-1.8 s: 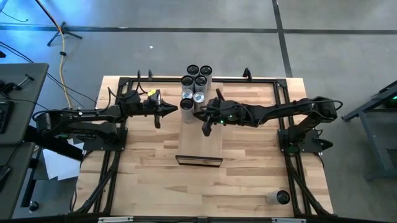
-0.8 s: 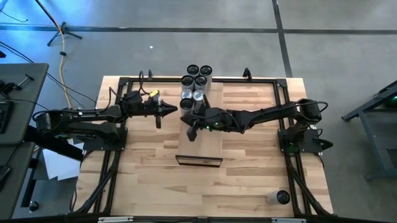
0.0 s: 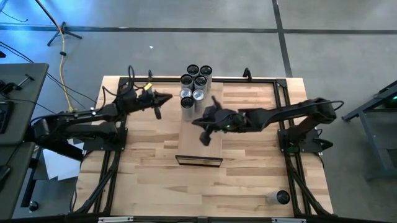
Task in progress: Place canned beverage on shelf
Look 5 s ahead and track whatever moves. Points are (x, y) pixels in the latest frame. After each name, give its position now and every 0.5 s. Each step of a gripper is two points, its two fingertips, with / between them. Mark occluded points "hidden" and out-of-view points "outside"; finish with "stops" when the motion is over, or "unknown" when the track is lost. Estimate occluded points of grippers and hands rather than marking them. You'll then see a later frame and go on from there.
robot's left gripper: (172, 97)/(172, 97) (177, 84)/(177, 84) (182, 85)/(182, 85) (183, 86)/(183, 86) (183, 86)/(183, 86) (184, 86)/(184, 86) (185, 84)/(185, 84) (178, 85)/(178, 85) (180, 99)/(180, 99) (182, 100)/(182, 100) (185, 102)/(185, 102)
robot's right gripper: (192, 122)/(192, 122) (205, 112)/(205, 112) stops

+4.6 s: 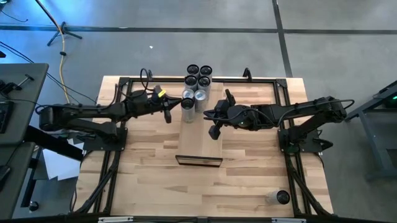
robot's left gripper: (182, 100)/(182, 100) (185, 101)/(185, 101) (177, 103)/(177, 103) (180, 119)/(180, 119) (186, 122)/(186, 122) (187, 119)/(187, 119) (187, 118)/(187, 118) (184, 124)/(184, 124) (171, 112)/(171, 112) (170, 112)/(170, 112) (165, 110)/(165, 110)
robot's right gripper: (204, 113)/(204, 113) (204, 113)/(204, 113) (204, 113)/(204, 113) (205, 113)/(205, 113) (205, 112)/(205, 112) (205, 112)/(205, 112) (205, 112)/(205, 112) (208, 115)/(208, 115) (238, 115)/(238, 115) (258, 107)/(258, 107) (248, 115)/(248, 115)

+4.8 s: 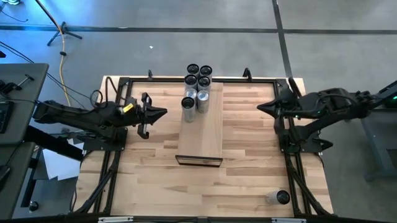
robot's left gripper: (168, 111)/(168, 111) (166, 111)/(166, 112) (166, 108)/(166, 110) (165, 104)/(166, 111) (166, 103)/(167, 113) (166, 103)/(167, 114) (167, 105)/(167, 116) (168, 110)/(166, 121) stops
robot's right gripper: (257, 107)/(257, 107) (237, 123)/(237, 123) (238, 116)/(238, 116) (239, 111)/(240, 105) (237, 117)/(236, 108) (242, 139)/(251, 133) (269, 189)/(284, 180) (280, 200)/(299, 195) (274, 204)/(292, 199) (272, 203)/(289, 198) (274, 205)/(286, 201)

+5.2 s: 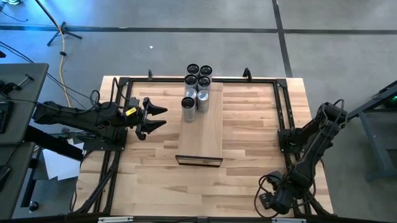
silver can with black lid: hidden (248, 177) (225, 142) (210, 132) (209, 131) (208, 132) (208, 132) (208, 132) (207, 130) (208, 127) (207, 125)
robot's left gripper: (168, 111)/(166, 121) (168, 111)/(166, 121) (167, 109)/(165, 120) (166, 107)/(164, 118) (173, 113)/(174, 126) (192, 117)/(192, 132) (204, 125)/(202, 138) (207, 126)/(206, 139) (205, 127)/(204, 136) (202, 123)/(202, 132) (206, 126)/(206, 135)
robot's right gripper: (274, 205)/(285, 202) (270, 206)/(276, 201) (235, 150)/(240, 141) (220, 139)/(221, 126) (219, 138)/(220, 125) (219, 139)/(220, 126) (220, 140)/(220, 127) (220, 140)/(220, 127) (220, 141)/(220, 125) (236, 127)/(239, 113) (236, 127)/(241, 114)

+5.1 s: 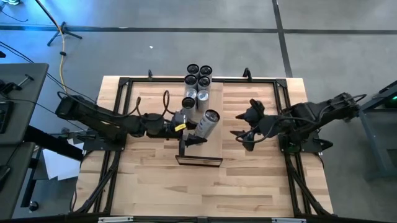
silver can with black lid: (207, 125) (208, 133) (210, 137) (210, 134) (210, 134) (210, 136) stops
robot's left gripper: (206, 128)/(206, 136) (205, 133)/(206, 143) (210, 135)/(211, 144) (210, 131)/(211, 142) (209, 131)/(211, 142) (210, 133)/(212, 143) (213, 135)/(214, 146) (212, 132)/(214, 148) (203, 128)/(204, 146) (191, 135)/(191, 152) (189, 136)/(190, 151)
robot's right gripper: (231, 131)/(236, 118) (224, 133)/(228, 121) (222, 136)/(224, 128) (223, 134)/(223, 131) (223, 133)/(223, 132) (222, 133)/(222, 133) (219, 136)/(219, 136) (219, 136)/(219, 136) (219, 136)/(219, 136) (225, 144)/(225, 144) (228, 166)/(228, 166)

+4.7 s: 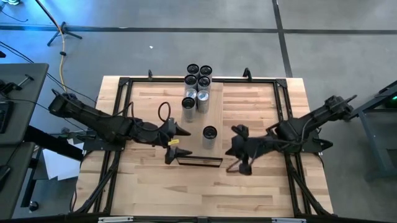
silver can with black lid: (209, 138) (209, 138) (209, 138) (209, 138) (209, 135) (207, 128) (207, 120) (206, 118) (206, 115) stops
robot's left gripper: (191, 135)/(192, 152) (183, 135)/(184, 149) (173, 118)/(175, 132) (173, 116)/(176, 129) (172, 114)/(176, 127) stops
robot's right gripper: (225, 153)/(225, 153) (230, 179)/(230, 179) (215, 154)/(215, 154) (209, 152)/(209, 152) (208, 146)/(208, 146) (206, 138)/(206, 138) (204, 130)/(204, 130) (204, 126)/(204, 126) (203, 125)/(203, 125) (202, 121)/(202, 121) (207, 133)/(207, 133)

